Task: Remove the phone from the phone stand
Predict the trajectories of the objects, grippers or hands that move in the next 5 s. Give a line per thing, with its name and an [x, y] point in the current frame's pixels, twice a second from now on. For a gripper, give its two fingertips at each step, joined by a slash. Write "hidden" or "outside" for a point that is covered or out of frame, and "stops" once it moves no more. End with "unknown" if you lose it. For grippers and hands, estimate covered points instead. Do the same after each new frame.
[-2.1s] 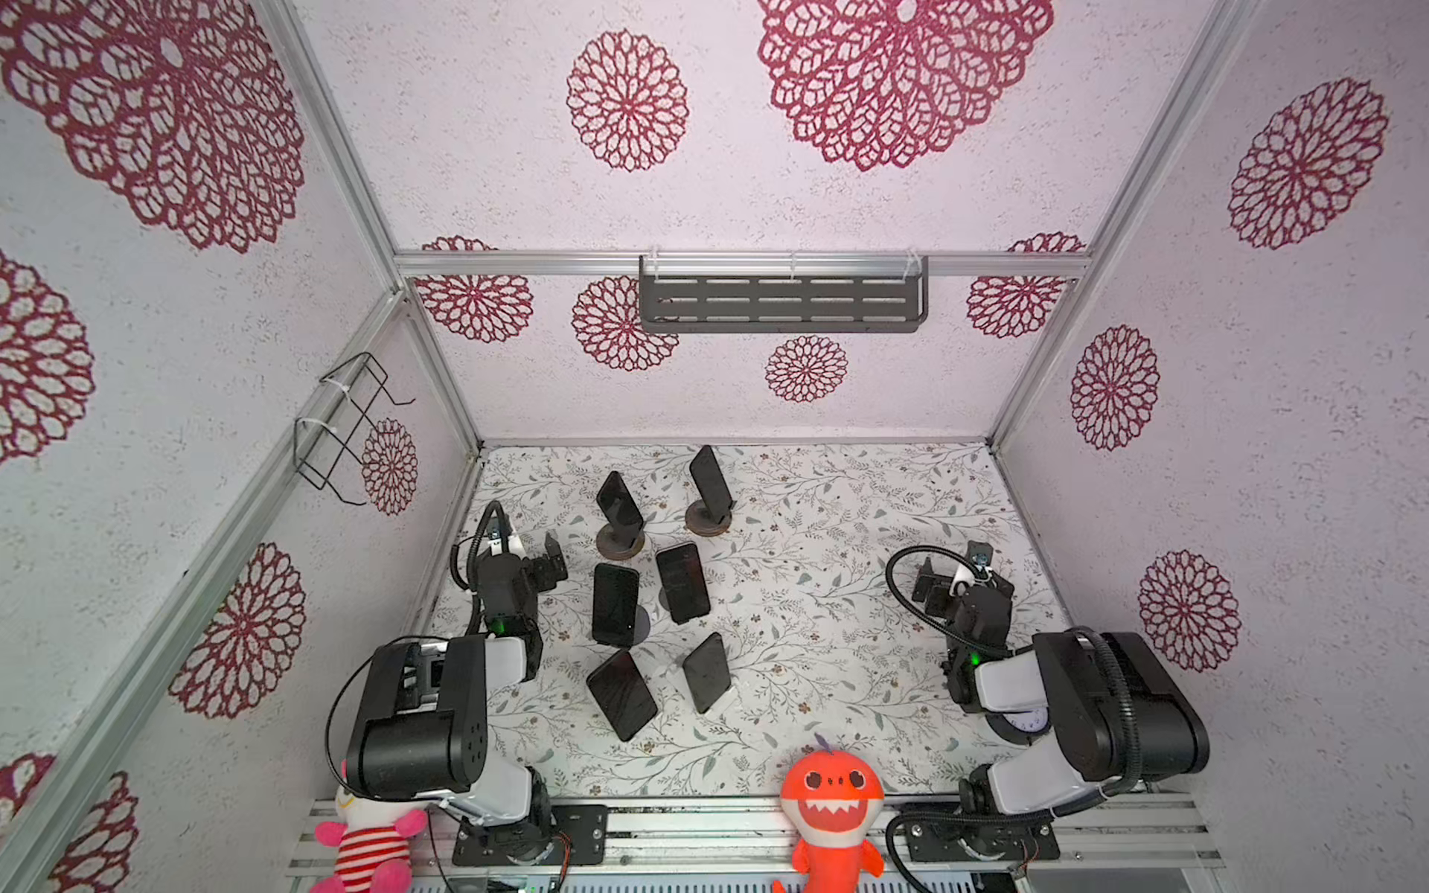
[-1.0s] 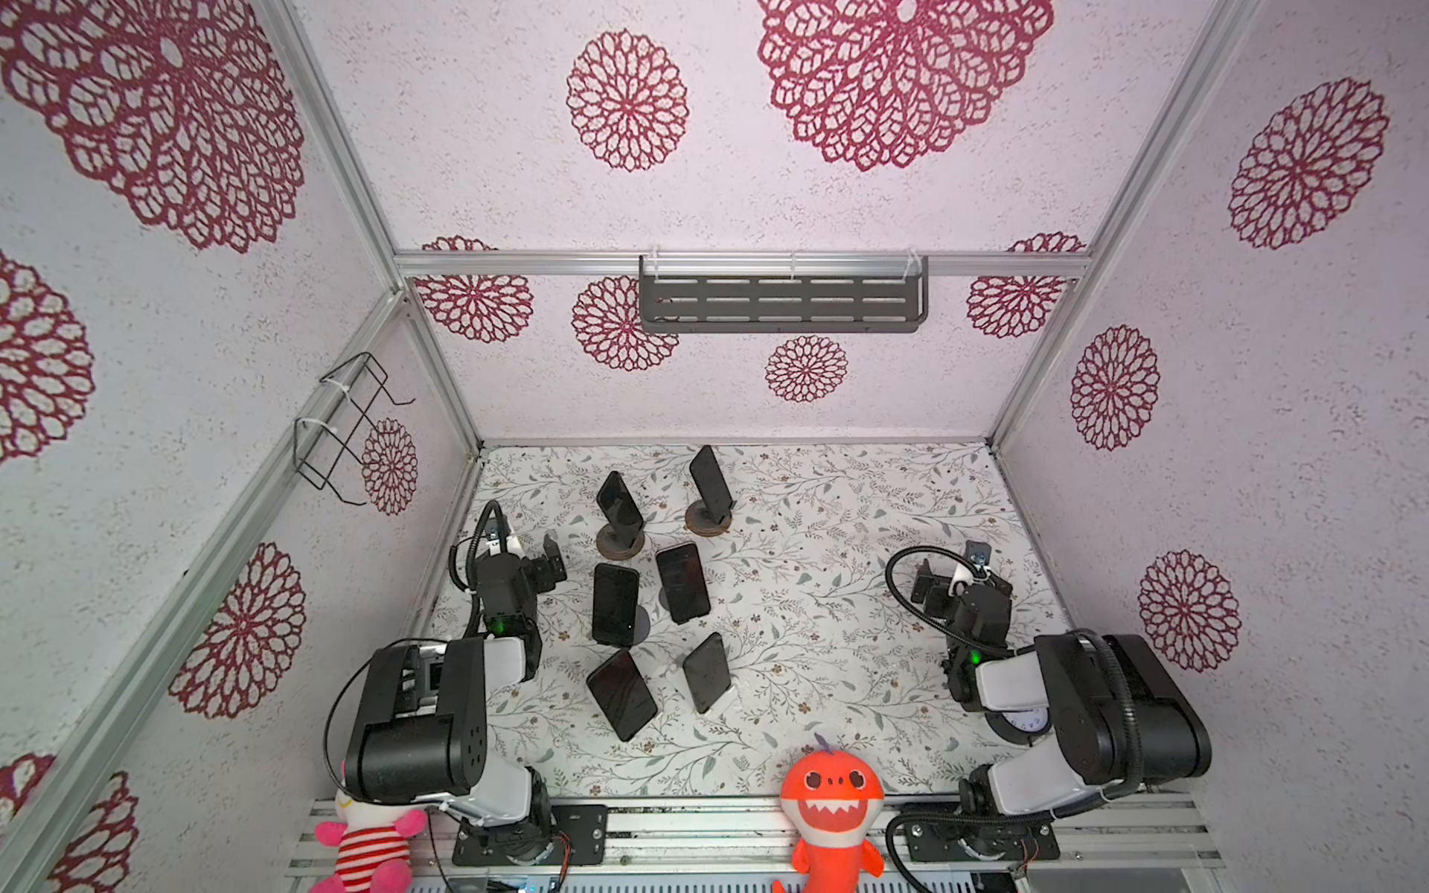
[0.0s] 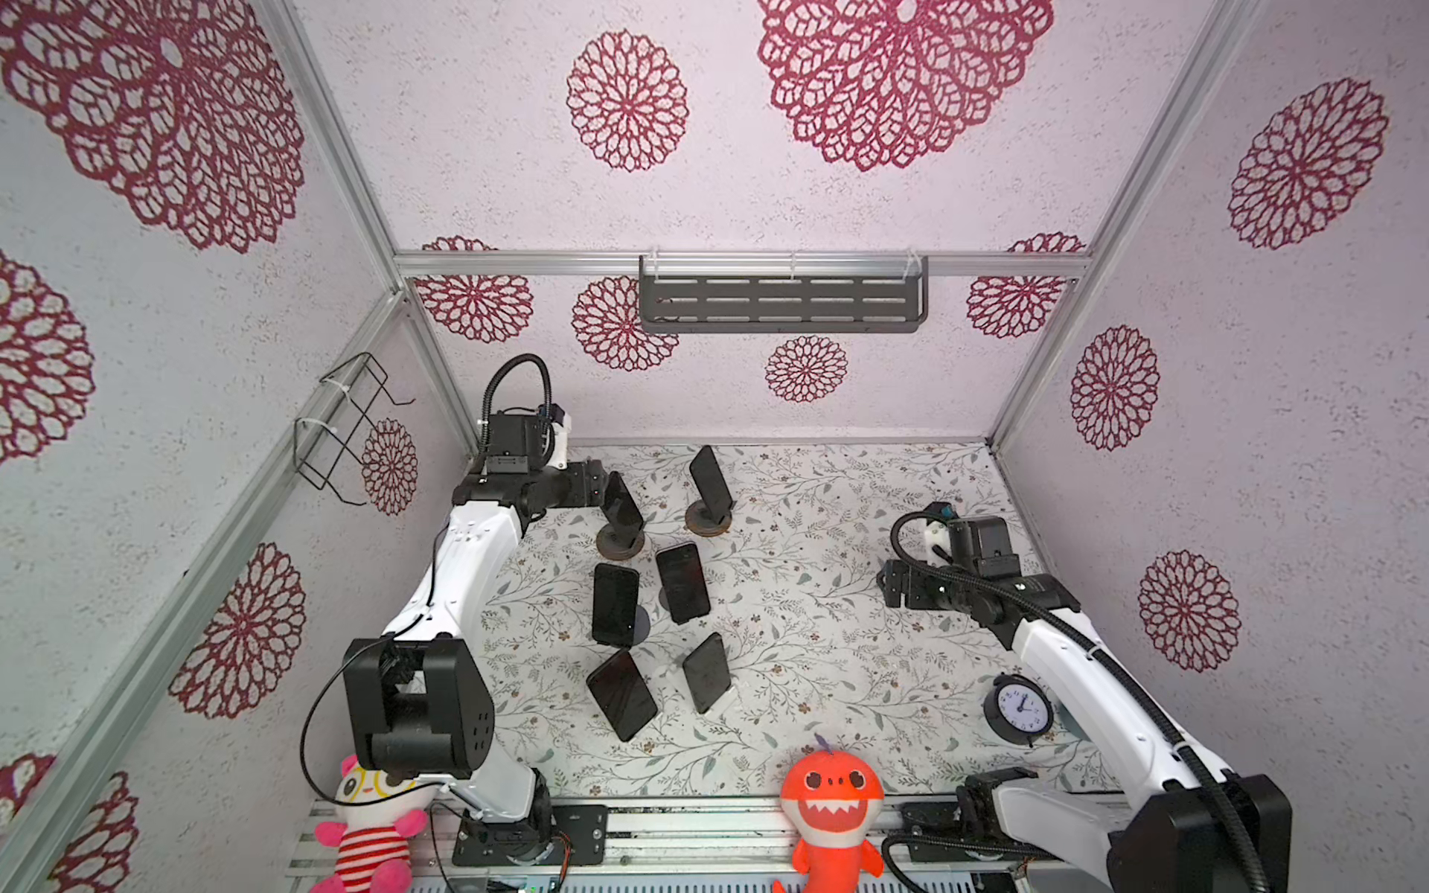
black smartphone: [618, 502] [618, 502] [618, 502] [617, 486] [628, 463] [679, 488] [715, 530] [719, 536] [719, 535] [742, 528] [830, 510]
robot's left gripper: [559, 480]/[606, 479] [593, 492]/[623, 492] [604, 492]/[617, 492] [609, 496]/[615, 496] [602, 447]/[609, 446] [672, 488]/[676, 487] [695, 523]/[698, 521] [698, 520]/[701, 518] [699, 519]/[702, 517] [697, 517]/[704, 512] [684, 508]/[701, 498]
robot's right gripper: [879, 579]/[931, 580] [879, 604]/[931, 605] [880, 606]/[932, 607] [880, 606]/[933, 608] [872, 579]/[924, 578] [798, 559]/[844, 537] [728, 567]/[763, 524] [711, 569]/[740, 525] [713, 565]/[739, 528] [717, 556]/[742, 525] [817, 523]/[850, 505]

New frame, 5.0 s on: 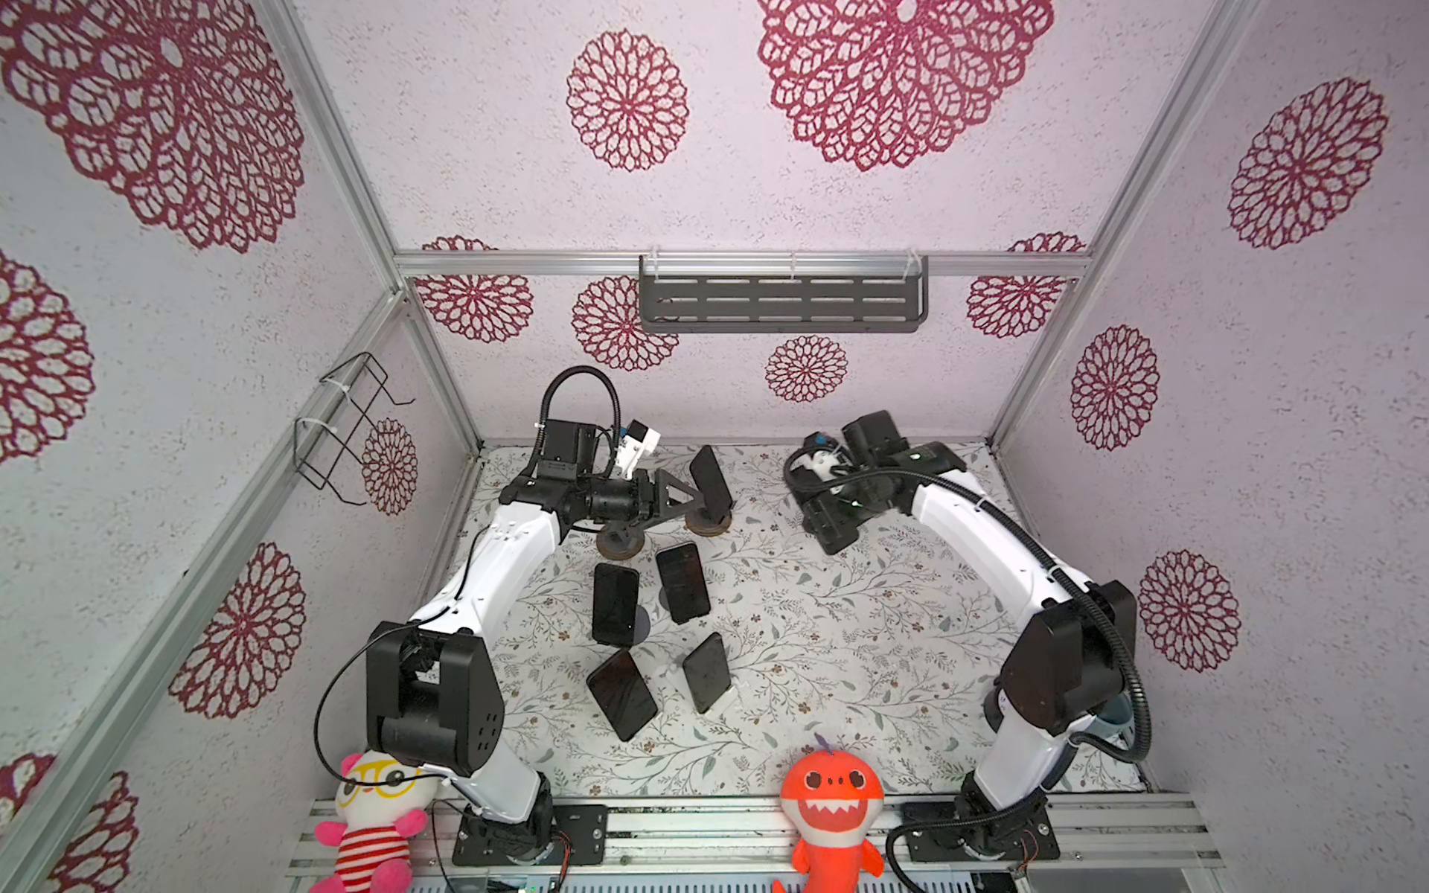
black smartphone: [824, 509] [922, 518] [898, 520] [878, 529] stops
robot's left gripper: [685, 509]/[702, 499] [661, 496]/[681, 487] [656, 495]/[678, 486] [652, 495]/[674, 486] [649, 494]/[671, 486] [646, 497]/[669, 488] [630, 490]/[665, 488] [651, 452]/[689, 453] [686, 467]/[715, 468] [694, 466]/[706, 466] [705, 464]/[710, 465]
robot's right gripper: [805, 527]/[838, 507] [905, 528]/[942, 522] [880, 532]/[914, 526] [862, 539]/[896, 535] [862, 538]/[897, 535] [860, 538]/[901, 534] [878, 515]/[923, 512] [871, 593]/[911, 589] [878, 614]/[916, 613] stops

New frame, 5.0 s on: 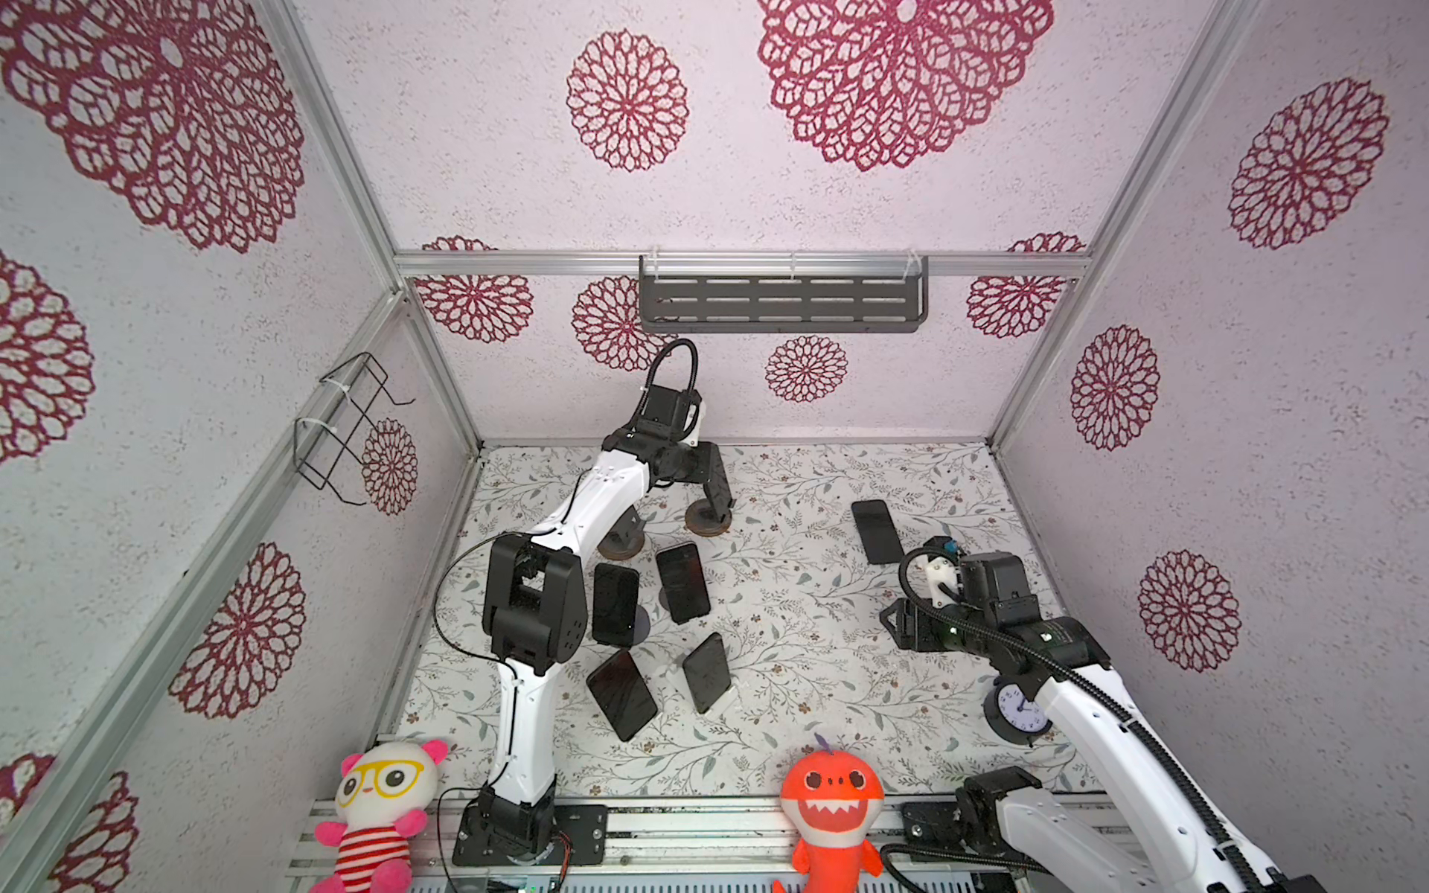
black smartphone: [714, 480] [728, 473] [755, 522] [763, 542] [760, 541] [772, 535] [816, 531] [845, 534] stops
robot's left gripper: [704, 464]/[710, 465] [713, 455]/[719, 455] [731, 516]/[736, 515] [740, 519]/[744, 518] [736, 511]/[740, 509] [732, 509]/[744, 503] [691, 498]/[714, 490] [654, 492]/[675, 481] [651, 491]/[671, 480] [646, 490]/[666, 479] [640, 488]/[660, 477]
robot's right gripper: [881, 618]/[917, 618] [864, 574]/[898, 569] [784, 566]/[826, 542] [752, 570]/[788, 543] [747, 563]/[778, 540] [749, 559]/[781, 537] [821, 541]/[858, 533] stops

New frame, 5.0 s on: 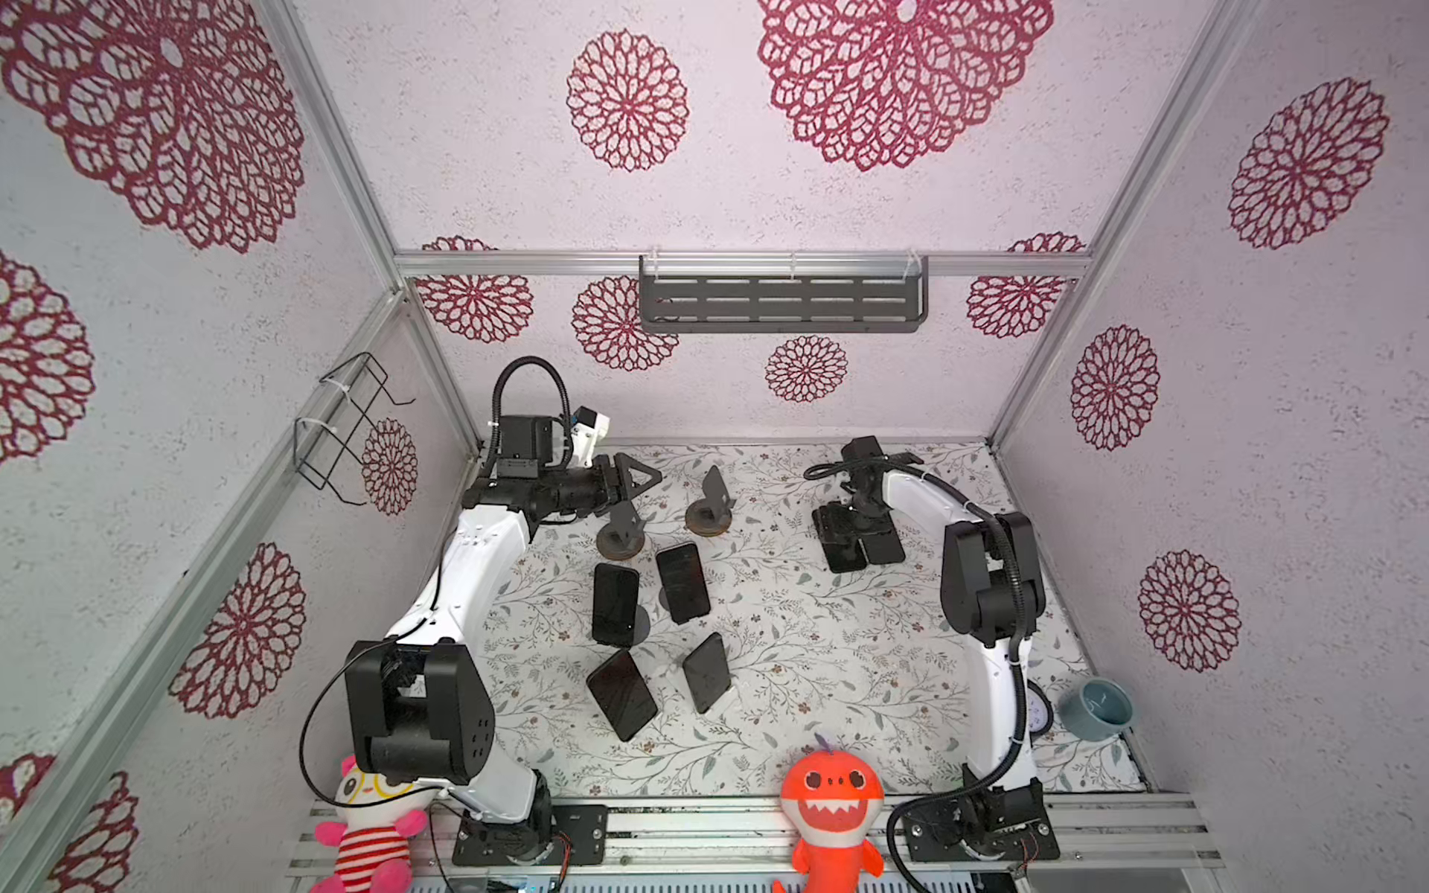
black smartphone: [614, 605] [614, 605] [614, 605] [614, 605] [614, 605] [614, 605] [614, 605] [615, 605] [618, 592] [623, 542] [692, 525]
robot's left gripper: [640, 488]/[660, 477] [634, 486]/[654, 475] [627, 485]/[648, 474] [625, 485]/[646, 474] [579, 485]/[619, 479] [586, 560]/[646, 566] [588, 579]/[646, 584] [593, 583]/[648, 589] [598, 580]/[642, 585] [596, 519]/[645, 521] [668, 498]/[709, 495]
robot's right gripper: [824, 538]/[862, 534] [802, 540]/[823, 534] [804, 547]/[823, 543] [799, 536]/[823, 533] [810, 537]/[848, 532] [832, 580]/[883, 576] [838, 586]/[890, 582] [840, 582]/[892, 579] [841, 580]/[892, 576] [829, 567]/[872, 558] [739, 560]/[768, 537]

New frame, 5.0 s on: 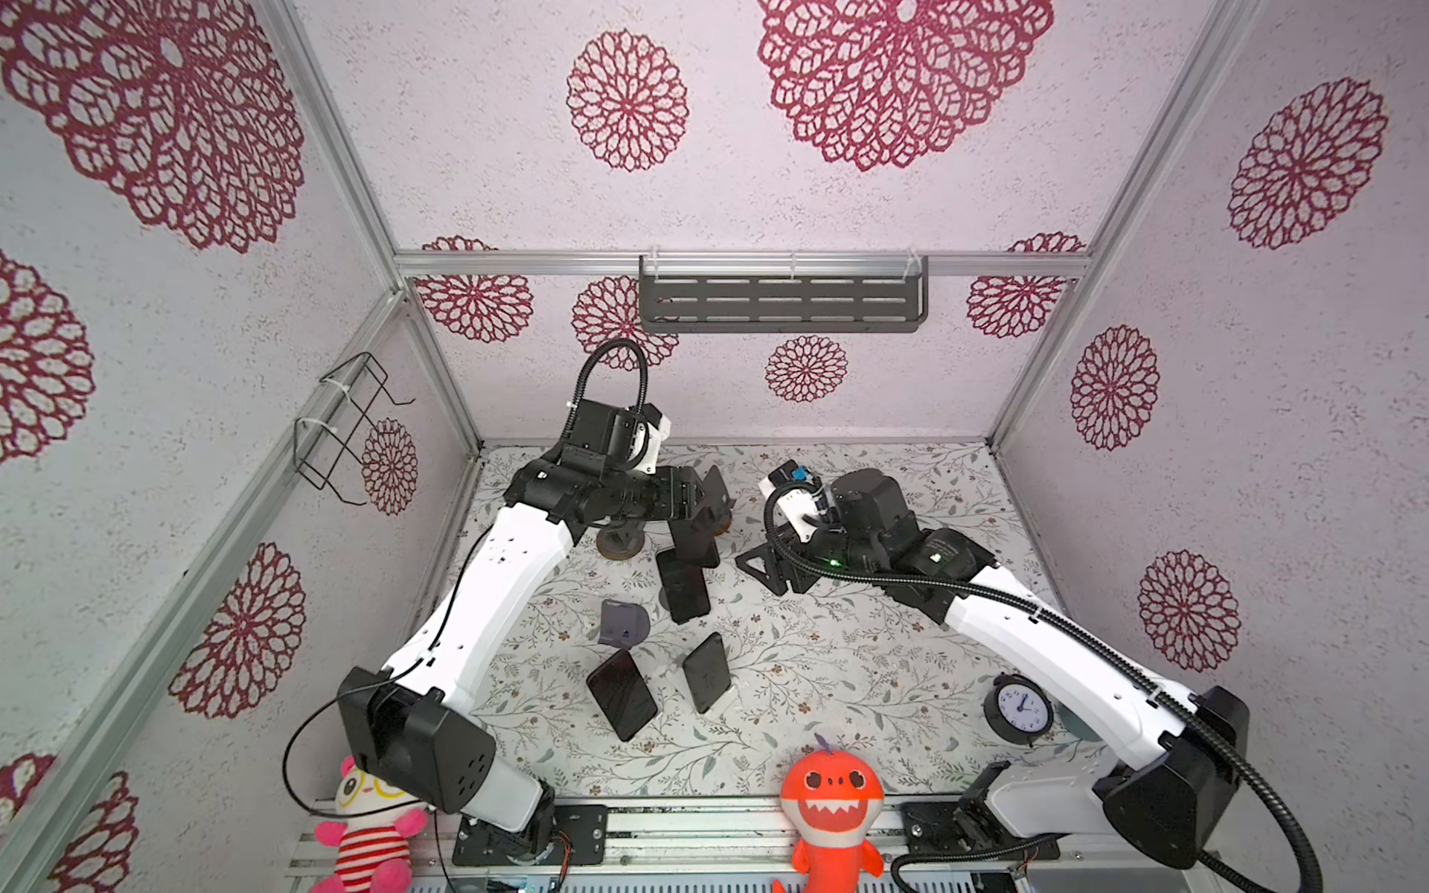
black smartphone: [692, 525] [713, 521] [723, 523] [743, 510] [808, 486] [794, 494] [786, 494] [787, 487] [806, 496] [804, 524] [810, 528]
robot's left gripper: [669, 498]/[709, 495] [694, 498]/[731, 493] [699, 505]/[734, 497] [704, 494]/[746, 486] [750, 495]/[764, 492] [769, 494]/[777, 494] [781, 494]/[782, 494] [776, 482]/[779, 481] [804, 496]/[809, 495] [800, 523]/[806, 521] [803, 531]/[808, 529]
robot's right gripper: [739, 560]/[768, 537] [725, 541]/[749, 526] [723, 532]/[729, 530] [750, 521]/[754, 519] [816, 494]/[817, 494] [803, 504]/[804, 503] [796, 505]/[797, 503] [804, 493]/[816, 491] [873, 511]/[898, 515] [883, 548]/[910, 554] [885, 550]/[911, 555]

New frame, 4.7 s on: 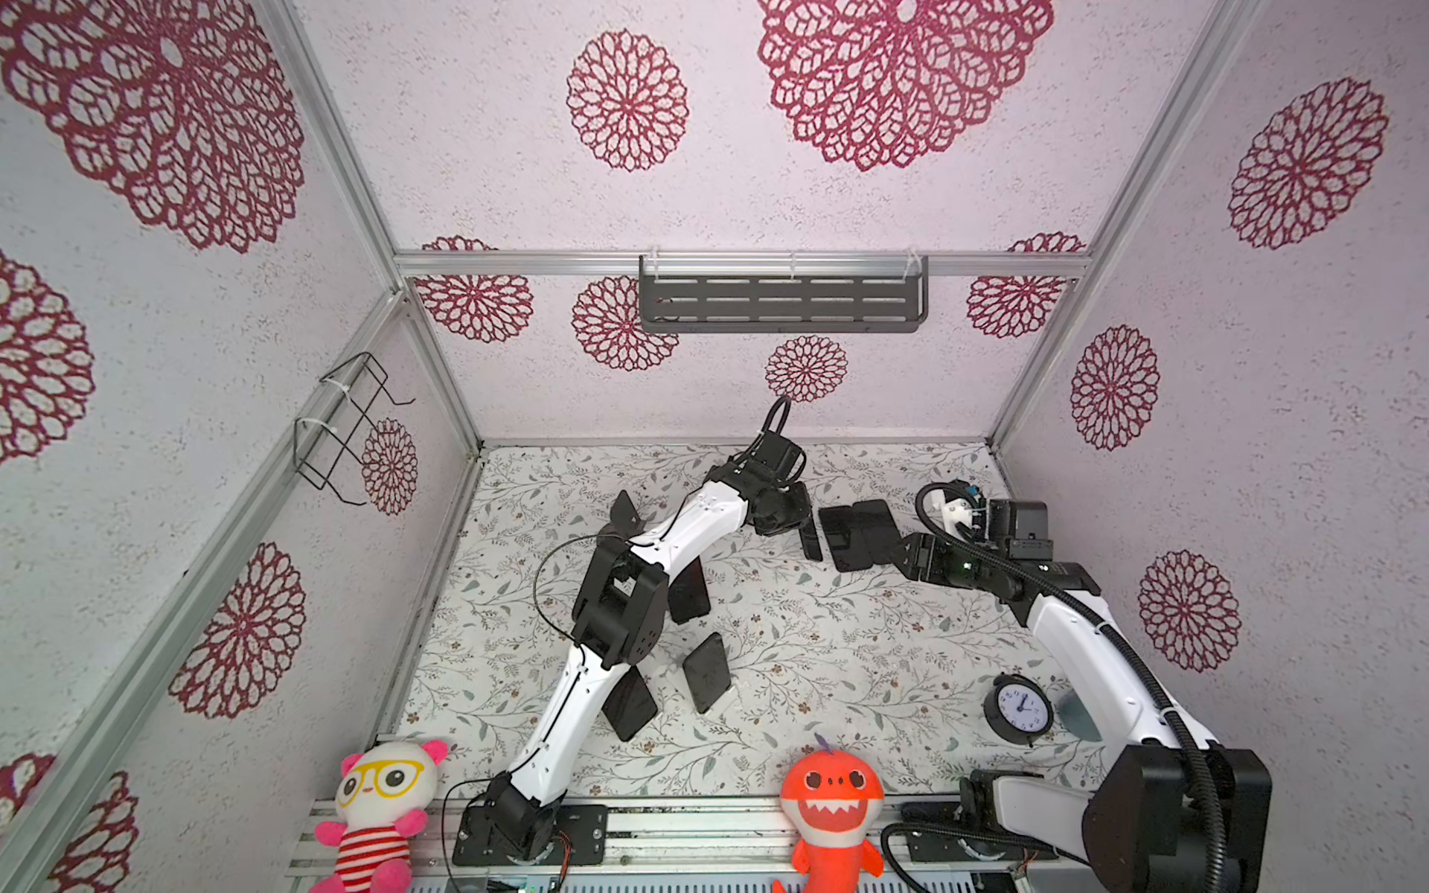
robot's left gripper: [802, 521]/[807, 519] [806, 532]/[811, 530] [806, 532]/[813, 528] [798, 532]/[807, 526] [792, 533]/[817, 518] [784, 531]/[824, 512] [778, 533]/[820, 517] [779, 517]/[823, 504] [786, 495]/[833, 485] [777, 472]/[826, 465] [693, 473]/[741, 461]
robot's right gripper: [884, 551]/[910, 556] [884, 555]/[910, 559] [889, 553]/[917, 557] [910, 537]/[921, 542] [908, 538]/[918, 544] [906, 538]/[912, 543] [900, 538]/[906, 544] [891, 538]/[897, 544] [887, 529]/[896, 537] [882, 508]/[893, 518] [870, 509]/[881, 518]

